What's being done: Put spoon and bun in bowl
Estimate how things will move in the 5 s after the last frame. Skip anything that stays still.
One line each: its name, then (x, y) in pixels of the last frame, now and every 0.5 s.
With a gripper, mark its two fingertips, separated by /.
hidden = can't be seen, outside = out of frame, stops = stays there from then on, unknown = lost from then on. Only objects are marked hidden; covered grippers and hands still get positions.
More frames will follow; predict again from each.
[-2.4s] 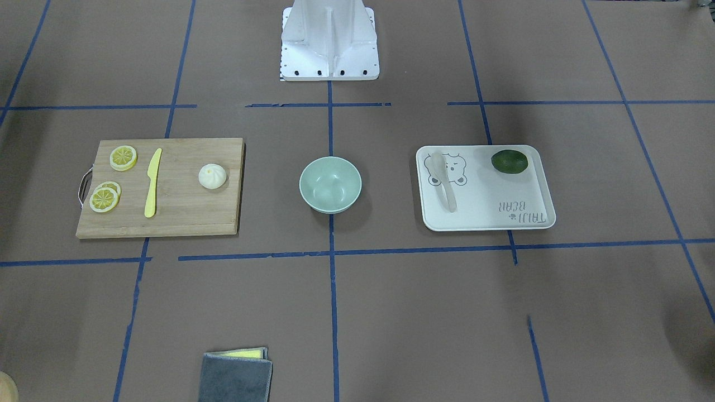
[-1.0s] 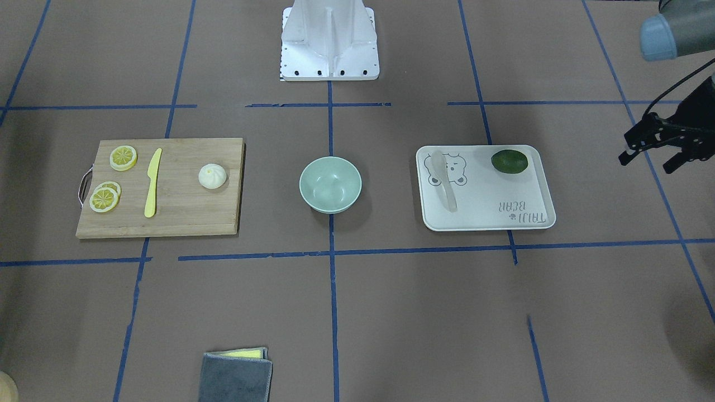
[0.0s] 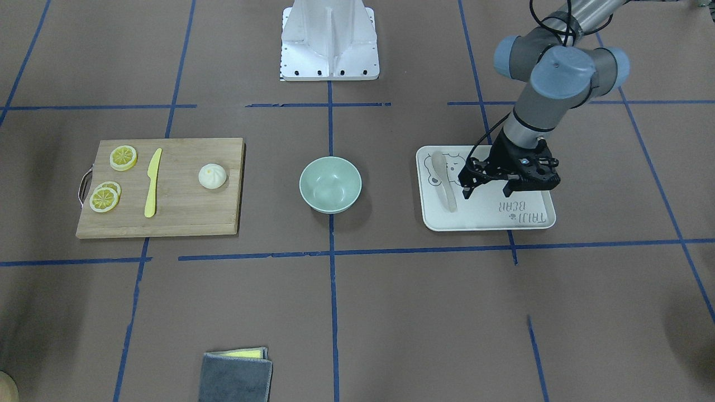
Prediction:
white spoon: (445, 181) (445, 181) (445, 181) (445, 181) (440, 182) (426, 185) (412, 187) (387, 190) (353, 194) (344, 195) (340, 196)
robot's left gripper: (506, 194)/(468, 195) (469, 189)/(434, 191) (459, 188)/(433, 190) (456, 189)/(440, 191) (453, 190)/(444, 191) (459, 186)/(452, 187) (433, 190)/(426, 191) (381, 197)/(375, 199) (354, 200)/(347, 202) (347, 195)/(338, 197) (361, 189)/(325, 196)
robot's right gripper: outside (16, 184)/outside (41, 180)/outside (60, 178)/(15, 183) (80, 173)/(35, 179) (142, 176)/(98, 180) (214, 176)/(171, 179) (225, 180)/(184, 181) stops

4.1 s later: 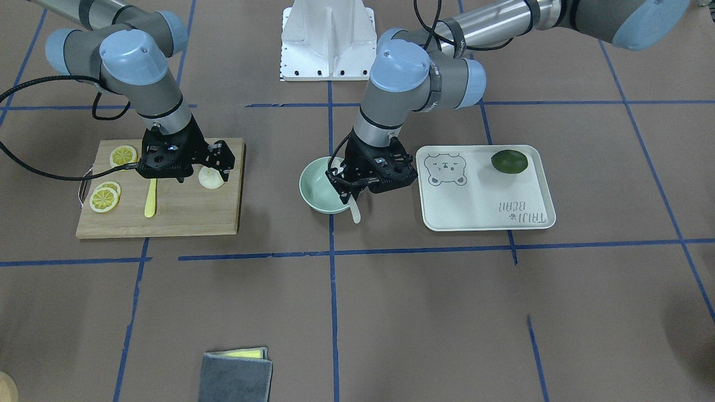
white spoon: (347, 194) (343, 195) (339, 196) (337, 197) (337, 197) (336, 198) (336, 198) (336, 198) (336, 198) (335, 198) (330, 200)
white round bun: (212, 175) (212, 175) (212, 175) (215, 175) (220, 174) (225, 172) (258, 175) (293, 177) (317, 178) (337, 182) (344, 191)
robot's left gripper: (352, 199)/(346, 201) (348, 195)/(336, 197) (362, 189)/(325, 196) (364, 190)/(326, 197) (369, 193)/(332, 200) (421, 190)/(381, 198) (491, 196)/(446, 200) (587, 205)/(535, 204) (683, 205)/(622, 201) outside/(677, 199) outside
robot's right gripper: (225, 180)/(185, 181) (226, 178)/(186, 180) (229, 180)/(190, 180) (230, 179)/(194, 180) (219, 180)/(212, 180) (223, 174)/(217, 175) (255, 174)/(251, 174) (312, 182)/(308, 182) (332, 183)/(328, 183) (345, 179)/(319, 182) (352, 176)/(311, 180)

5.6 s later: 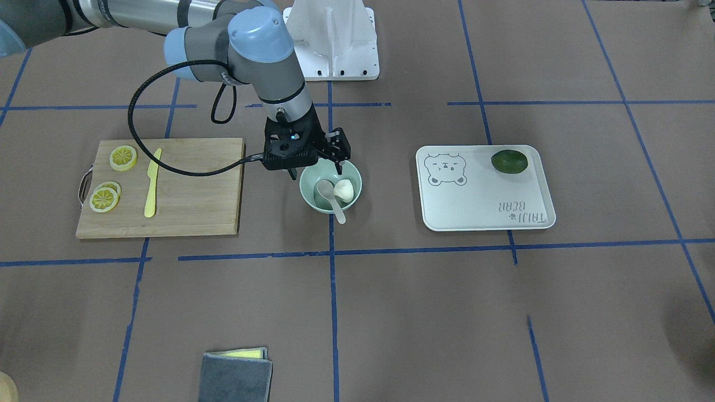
robot's right gripper: (339, 174)/(298, 179) (274, 175)/(229, 180) (189, 187)/(140, 194) (35, 186)/outside outside outside outside outside stops

